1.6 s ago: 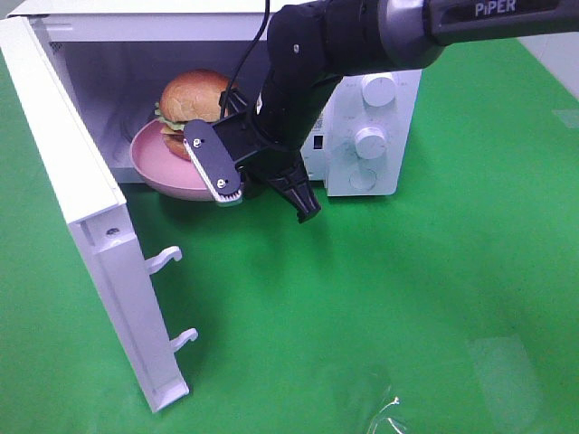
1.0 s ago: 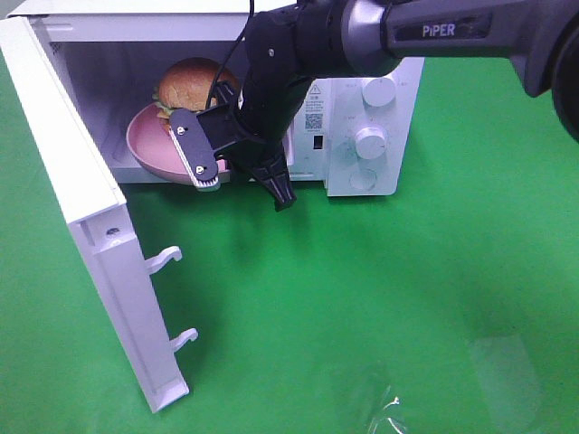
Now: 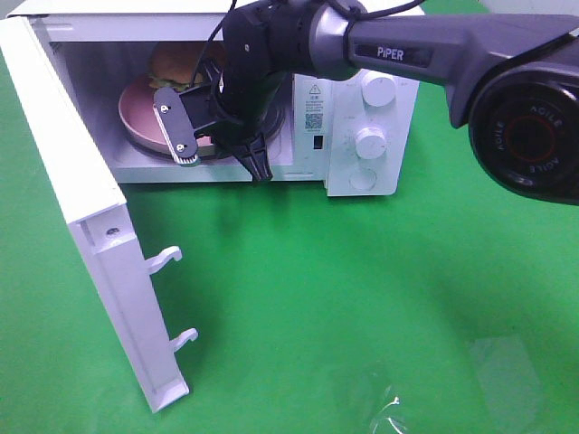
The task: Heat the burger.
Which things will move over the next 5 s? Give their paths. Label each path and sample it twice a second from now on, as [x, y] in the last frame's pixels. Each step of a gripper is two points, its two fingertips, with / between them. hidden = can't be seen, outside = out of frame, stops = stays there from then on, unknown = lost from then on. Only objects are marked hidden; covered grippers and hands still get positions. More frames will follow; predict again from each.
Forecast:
right gripper: [211, 128]/[214, 140] [210, 126]/[213, 143] [210, 124]/[213, 146] [209, 122]/[213, 149] [220, 118]/[229, 166] [240, 126]/[251, 176] [262, 142]/[272, 195] [305, 170]/[309, 233] [392, 208]/[386, 278] [509, 273]/[491, 343] [577, 312]/[554, 382]

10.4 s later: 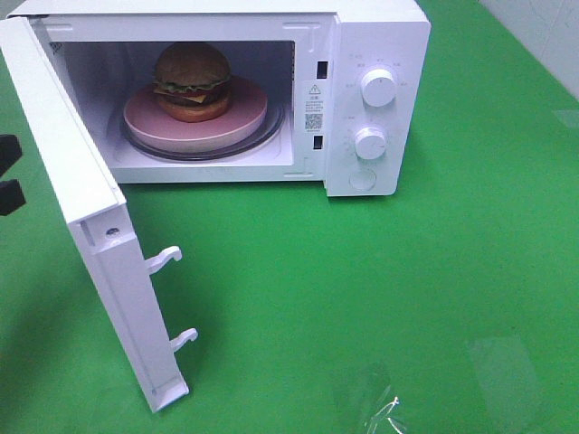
white microwave door: [89, 206] [123, 187] [160, 156] [177, 131] [179, 121] [180, 112] stops
left gripper: [15, 142]/[20, 149] [70, 153]/[74, 160] [131, 140]/[135, 146] [187, 124]/[191, 129] [215, 107]/[220, 111] [246, 94]/[252, 97] [287, 97]/[292, 99] [293, 98]/[299, 100] [258, 123]/[265, 127] [219, 187]/[225, 191] outside

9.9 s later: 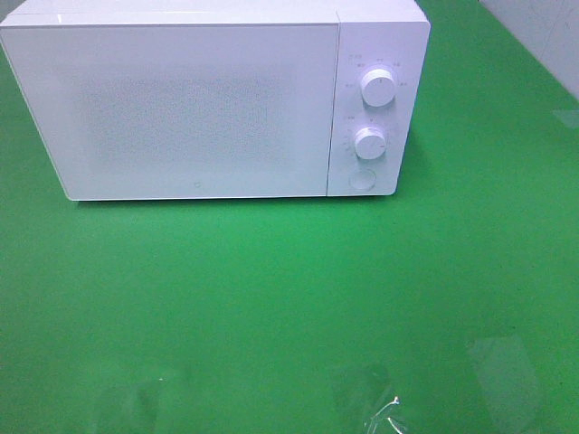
right gripper: outside outside outside outside [477, 142]/[557, 142] [429, 166]/[512, 166] [381, 190]/[466, 190] [363, 179]/[445, 179] [354, 161]/[430, 161] [344, 142]/[415, 142] [341, 139]/[409, 139]

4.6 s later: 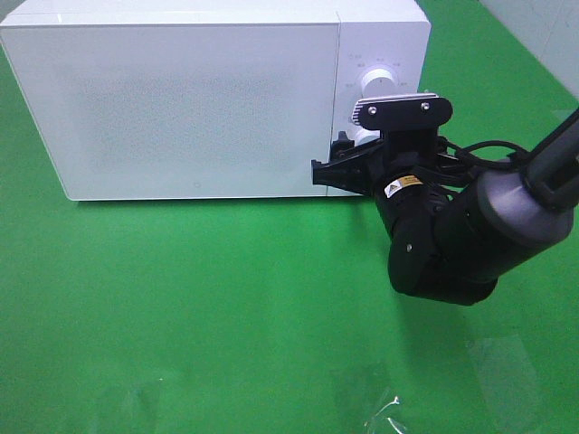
right gripper: [342, 138]/[412, 138] [340, 139]/[409, 139] [338, 140]/[406, 140] [337, 140]/[404, 140] [348, 140]/[392, 141] [353, 140]/[387, 141] [355, 136]/[386, 146] [363, 129]/[378, 155] [370, 127]/[370, 159] [374, 128]/[366, 159] [375, 128]/[365, 158]

